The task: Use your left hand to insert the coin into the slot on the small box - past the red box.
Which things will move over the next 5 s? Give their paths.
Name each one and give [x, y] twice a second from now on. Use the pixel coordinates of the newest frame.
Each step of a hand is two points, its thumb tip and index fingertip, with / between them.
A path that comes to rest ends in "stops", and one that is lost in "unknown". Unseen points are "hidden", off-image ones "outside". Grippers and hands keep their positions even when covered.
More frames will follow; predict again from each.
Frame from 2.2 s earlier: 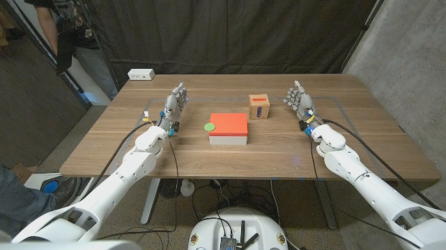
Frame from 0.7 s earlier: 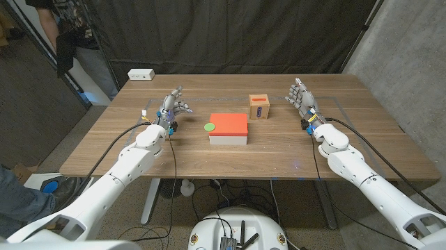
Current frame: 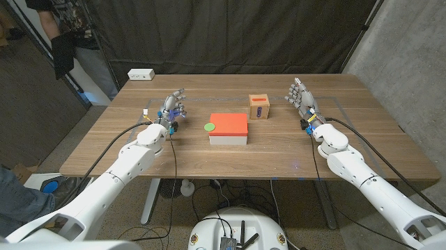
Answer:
left robot hand: [185, 116]/[184, 89] [187, 117]/[186, 92] [186, 120]/[187, 98] [184, 123]/[187, 103] [181, 125]/[186, 106] [179, 127]/[185, 109] [177, 130]/[185, 113] [177, 132]/[185, 116] [179, 133]/[188, 117] [181, 134]/[191, 118] [186, 136]/[196, 120]
right robot hand: [299, 83]/[296, 78] [299, 83]/[296, 79] [299, 83]/[296, 79] [298, 83]/[295, 79] [299, 83]/[296, 78] [301, 82]/[297, 78] [303, 81]/[299, 77] [305, 80]/[302, 76] [309, 77]/[305, 73] [313, 75]/[309, 70] [313, 74]/[309, 69]

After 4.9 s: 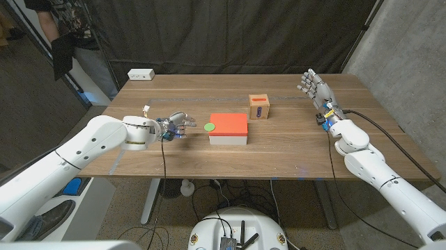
left robot hand: [185, 136]/[195, 120] [188, 137]/[198, 121] [190, 137]/[201, 123] [200, 131]/[202, 123] [206, 128]/[203, 124] stops

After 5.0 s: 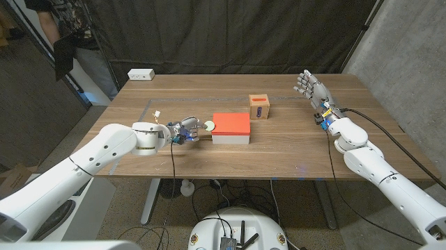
green coin: [209, 126] [207, 122] [205, 116] [202, 107] [203, 99] [205, 93] [207, 88] [210, 83] [216, 79] [222, 76] [228, 74]
left robot hand: [207, 126]/[206, 125] [205, 123]/[204, 122] [202, 117]/[201, 116] [200, 109]/[199, 107] [200, 101]/[199, 100] [203, 94]/[201, 93] [204, 88]/[203, 87] [207, 83]/[206, 81] [212, 78]/[211, 76] [219, 75]/[217, 73] [226, 73]/[223, 70]

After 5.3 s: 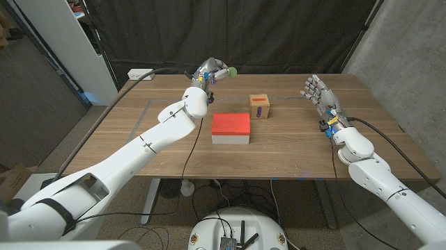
green coin: [231, 72] [237, 72] [243, 72] [247, 74] [250, 78] [252, 81] [254, 83] [255, 86] [256, 90] stops
left robot hand: [230, 72]/[228, 69] [236, 71]/[234, 68] [242, 72]/[240, 69] [247, 74]/[245, 71] [251, 76]/[248, 74] [254, 78]/[251, 76] [256, 81]/[253, 79] [257, 84]/[254, 82] [259, 87]/[256, 85] [259, 89]/[257, 86] [260, 91]/[257, 88]
right robot hand: [317, 79]/[314, 75] [319, 80]/[315, 75] [320, 80]/[317, 76] [321, 81]/[317, 76] [321, 81]/[318, 77] [323, 82]/[319, 78] stops

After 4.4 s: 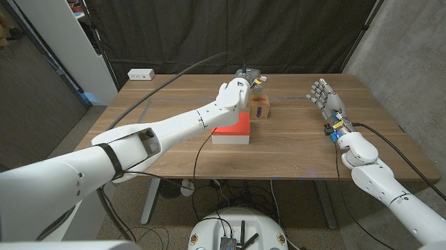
left robot hand: [259, 88]/[256, 86] [260, 90]/[257, 87] [261, 92]/[258, 89] [261, 93]/[258, 90] [261, 93]/[258, 91] stops

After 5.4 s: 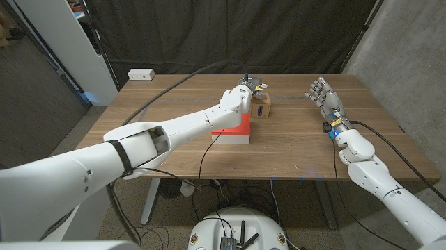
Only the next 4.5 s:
left robot hand: [262, 97]/[259, 93] [263, 96]/[259, 91] [264, 94]/[259, 89] [261, 91]/[257, 85] [258, 87]/[253, 80] [253, 83]/[248, 76] [247, 85]/[240, 76] [237, 86]/[229, 77] [225, 86]/[217, 78] [214, 88]/[209, 83]
right robot hand: [323, 82]/[320, 78] [322, 82]/[319, 78] [321, 82]/[318, 78] [320, 81]/[317, 77] [319, 81]/[315, 76] [315, 81]/[313, 77] [313, 82]/[310, 78] [308, 84]/[305, 79] [305, 86]/[302, 82] [303, 88]/[301, 84]

